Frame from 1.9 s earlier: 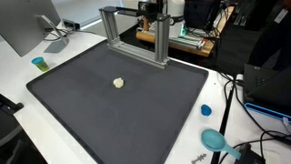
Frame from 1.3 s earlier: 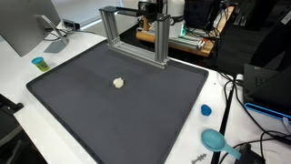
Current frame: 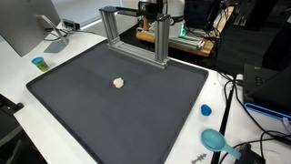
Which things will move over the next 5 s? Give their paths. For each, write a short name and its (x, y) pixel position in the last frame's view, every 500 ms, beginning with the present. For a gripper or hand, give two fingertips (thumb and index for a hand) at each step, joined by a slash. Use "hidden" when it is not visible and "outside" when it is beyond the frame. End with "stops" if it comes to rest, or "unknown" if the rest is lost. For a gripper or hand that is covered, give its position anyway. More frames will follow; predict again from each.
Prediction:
gripper: outside outside/(160, 0) outside outside/(153, 2) outside/(148, 2) outside/(146, 2) (137, 6)/(151, 7) (141, 8)/(153, 9) (142, 7)/(153, 10) (142, 8)/(149, 10) (142, 6)/(154, 9)

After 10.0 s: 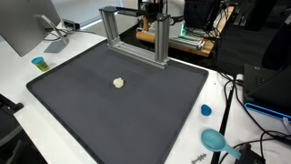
wooden roller with black grip block: (147, 23) (147, 23) (147, 23) (147, 23) (146, 23) (146, 23) (146, 23) (146, 22) (145, 21) (140, 14) (130, 7)
gripper: (139, 5)/(153, 9) (137, 2)/(151, 5) (138, 3)/(151, 6) (141, 4)/(152, 7) (141, 5)/(149, 7) (141, 4)/(152, 6) (141, 6)/(149, 7) (141, 6)/(150, 6) (141, 6)/(148, 6) outside outside

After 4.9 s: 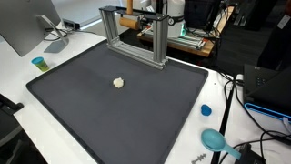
wooden roller with black grip block: (130, 7) (130, 8) (105, 10) (96, 13) (118, 23) (131, 31) (126, 40) (120, 50) (120, 56) (118, 60) (116, 63)
gripper: outside outside outside outside (111, 1)/(117, 3) (127, 10)/(134, 12) (120, 18)/(126, 20) (115, 34)/(120, 36) (115, 38)/(119, 42) (113, 41)/(116, 44) (111, 45)/(114, 49)

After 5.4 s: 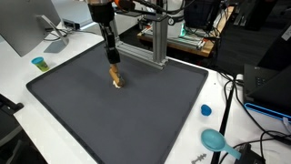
wooden roller with black grip block: (115, 68) (114, 69) (116, 69) (113, 71) (110, 73) (106, 64) (107, 60) (114, 66) (118, 67) (120, 63) (120, 54)
human hand: outside (276, 0)/(268, 4) (276, 1)/(269, 5) outside outside outside outside outside outside (282, 0)/(275, 4) outside
gripper: (110, 50)/(112, 54) (109, 51)/(112, 56) (111, 51)/(114, 56) (108, 53)/(110, 58) (107, 57)/(109, 62) (95, 48)/(96, 53) (103, 40)/(107, 44) (110, 48)/(113, 52) (112, 51)/(116, 55) (117, 52)/(121, 56) (115, 39)/(120, 42)

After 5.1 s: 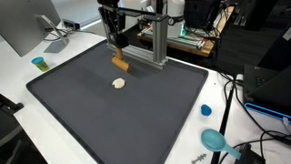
wooden roller with black grip block: (120, 53) (120, 60) (119, 66) (115, 69) (117, 71) (118, 70) (120, 61) (121, 51) (122, 44) (118, 53) (114, 61)
human hand: outside outside outside (281, 1)/(274, 5) (275, 5)/(266, 10) (278, 5)/(271, 10) outside outside outside outside outside
gripper: (113, 35)/(119, 38) (116, 36)/(122, 39) (113, 49)/(118, 54) (111, 52)/(115, 56) (112, 54)/(116, 59) (114, 53)/(118, 58) (117, 53)/(121, 58) (110, 32)/(117, 35) (114, 27)/(124, 28) (110, 36)/(121, 37) (106, 45)/(117, 44)

